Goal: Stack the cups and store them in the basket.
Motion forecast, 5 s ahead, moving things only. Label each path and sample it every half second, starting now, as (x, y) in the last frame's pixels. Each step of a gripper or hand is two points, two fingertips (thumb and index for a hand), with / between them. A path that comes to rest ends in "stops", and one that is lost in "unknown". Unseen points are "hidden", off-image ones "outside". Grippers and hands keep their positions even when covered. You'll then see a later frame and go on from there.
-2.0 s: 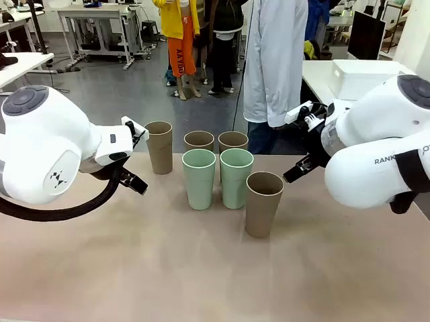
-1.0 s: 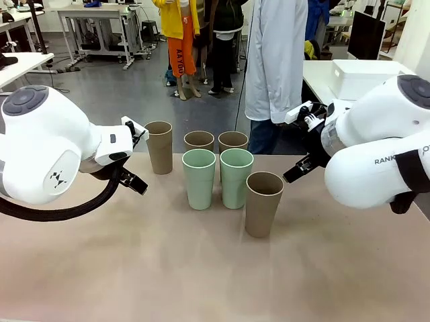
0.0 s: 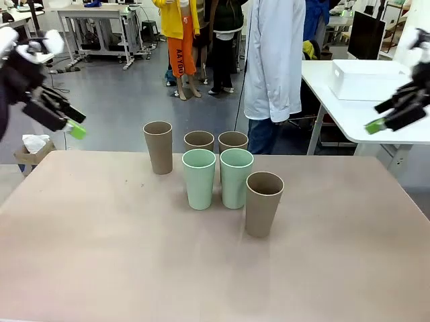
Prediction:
hand on the left: (284, 122)/(279, 125) (283, 122)/(279, 125) (284, 122)/(279, 125) (283, 122)/(278, 125) (282, 121)/(277, 125) (253, 118)/(249, 119) (224, 119)/(221, 122) (202, 130)/(199, 134) (180, 135)/(177, 139) (159, 140)/(155, 144) (155, 141)/(151, 145)
hand on the right: outside outside outside outside outside outside (290, 111)/(292, 114) (276, 125)/(278, 127) (265, 133)/(267, 135) (253, 141)/(256, 143) (248, 142)/(250, 145)
robot's left gripper: (85, 136)/(86, 120) (42, 158)/(50, 137) (30, 163)/(37, 138) stops
robot's right gripper: (375, 113)/(365, 130) (408, 133)/(408, 152) (416, 139)/(419, 158) (414, 143)/(418, 161) stops

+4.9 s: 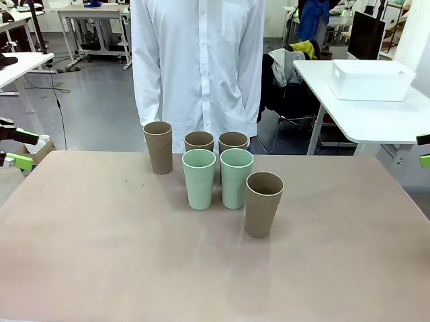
hand on the left: (155, 141)/(150, 145) (159, 142)/(155, 146) (175, 148)/(172, 152) stops
hand on the right: (247, 142)/(248, 146) (254, 142)/(257, 144) (262, 148)/(265, 151) (259, 149)/(262, 152) (256, 149)/(259, 152) stops
robot's left gripper: (31, 163)/(38, 140) (31, 163)/(38, 140) (31, 163)/(37, 140) (55, 149)/(63, 131) (96, 152)/(104, 132) (106, 152)/(114, 134) (109, 150)/(119, 134) (119, 148)/(131, 136) (127, 153)/(140, 142) (131, 152)/(143, 141) (141, 155)/(150, 144)
robot's right gripper: (417, 143)/(420, 161) (417, 143)/(420, 161) (417, 143)/(420, 161) (368, 139)/(371, 153) (331, 166)/(338, 182) (322, 178)/(330, 194) (317, 182)/(327, 198) (295, 199)/(307, 217) (276, 200)/(284, 219) (274, 198)/(281, 217) (275, 196)/(282, 216)

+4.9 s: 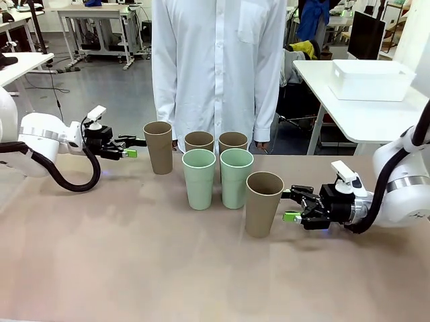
robot's left gripper: (138, 155)/(148, 144) (148, 155)/(154, 143) (149, 153)/(154, 141) (153, 154)/(158, 143) (158, 157)/(164, 145) (162, 157)/(167, 145) (168, 157)/(173, 145) stops
robot's right gripper: (275, 196)/(282, 215) (272, 198)/(278, 217) (266, 195)/(271, 214) (262, 198)/(266, 217) (257, 199)/(260, 218) (254, 201)/(257, 220) (250, 201)/(253, 220) (249, 200)/(252, 220) (247, 200)/(250, 219) (243, 202)/(245, 215) (245, 201)/(247, 218)

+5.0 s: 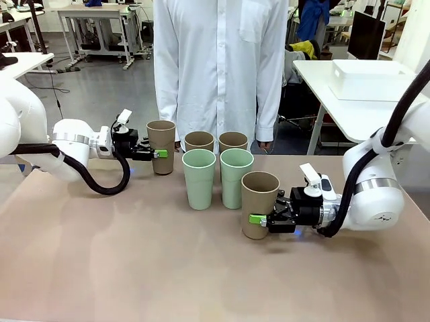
brown cup: (162, 148) (150, 143) (137, 138) (123, 138) (107, 143) (91, 148) (88, 151) stops
brown cup: (259, 205) (274, 193) (288, 181) (304, 175) (321, 173) (338, 171) stops
brown cup: (200, 157) (200, 157) (200, 157) (200, 157) (200, 157) (200, 157) (200, 157) (200, 157) (200, 157) (186, 132) (163, 90)
brown cup: (232, 158) (232, 158) (232, 158) (232, 158) (232, 158) (232, 158) (232, 158) (232, 158) (232, 158) (247, 129) (271, 80)
hand on the left: (181, 149)/(178, 152) (180, 148)/(178, 152) (180, 148)/(178, 152) (180, 148)/(178, 152) (179, 148)/(177, 152) (178, 148)/(176, 152) (178, 148)/(176, 152) (180, 147)/(176, 152) (194, 135)/(174, 149) (191, 104)/(161, 123) (172, 65)/(140, 83)
hand on the right: (259, 146)/(262, 149) (259, 146)/(262, 149) (259, 146)/(261, 148) (258, 146)/(261, 148) (258, 146)/(260, 149) (257, 146)/(259, 149) (256, 146)/(259, 149) (253, 137)/(257, 141) (232, 130)/(248, 136) (238, 99)/(262, 106) (268, 48)/(293, 54)
robot's left gripper: (169, 155)/(173, 145) (168, 155)/(173, 145) (152, 146)/(158, 134) (128, 158)/(136, 141) (105, 166)/(113, 146) (97, 164)/(107, 143) stops
robot's right gripper: (245, 201)/(247, 218) (245, 200)/(248, 217) (267, 179)/(269, 195) (290, 167)/(294, 181) (313, 164)/(322, 179) (320, 168)/(331, 184) stops

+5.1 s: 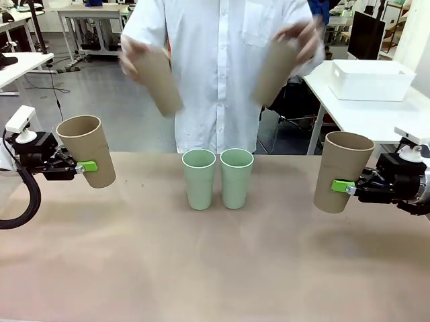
brown cup: (158, 81) (66, 61) (70, 100) (79, 130) stops
brown cup: (275, 70) (360, 53) (360, 111) (350, 149) stops
green cup: (200, 178) (200, 178) (200, 178) (200, 178) (200, 178) (194, 157) (155, 65) (75, 44) (64, 71) (70, 104) (71, 110)
green cup: (236, 178) (236, 178) (236, 178) (236, 178) (236, 178) (243, 156) (283, 66) (352, 65) (362, 98) (357, 123) (356, 127)
hand on the left: (169, 58)/(136, 75) (89, 38)/(35, 39) (90, 82)/(34, 74) (98, 103)/(40, 109) (170, 145)/(138, 153) (204, 144)/(189, 154) (157, 39)/(136, 49) (97, 33)/(45, 22) (86, 52)/(27, 45) (93, 78)/(28, 76) (123, 108)/(80, 108)
hand on the right: (274, 38)/(300, 44) (338, 20)/(398, 24) (336, 80)/(396, 80) (329, 113)/(390, 122) (265, 145)/(294, 154) (237, 137)/(247, 145) (289, 28)/(302, 35) (330, 43)/(380, 25) (337, 74)/(396, 63) (332, 83)/(400, 79) (304, 106)/(350, 105)

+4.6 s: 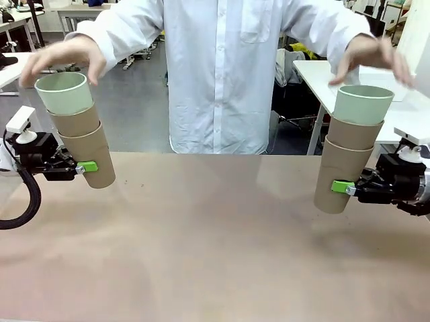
hand on the left: (94, 83)/(28, 82) (130, 114)/(93, 114) (167, 145)/(157, 146) (178, 152)/(174, 155) (184, 154)/(179, 158) (182, 153)/(177, 157) (179, 153)/(174, 157) (178, 153)/(174, 156) (180, 153)/(176, 157) (185, 153)/(181, 157) (214, 149)/(210, 153)
hand on the right: (331, 84)/(401, 80) (298, 112)/(338, 112) (264, 140)/(274, 143) outside outside outside outside outside outside outside outside

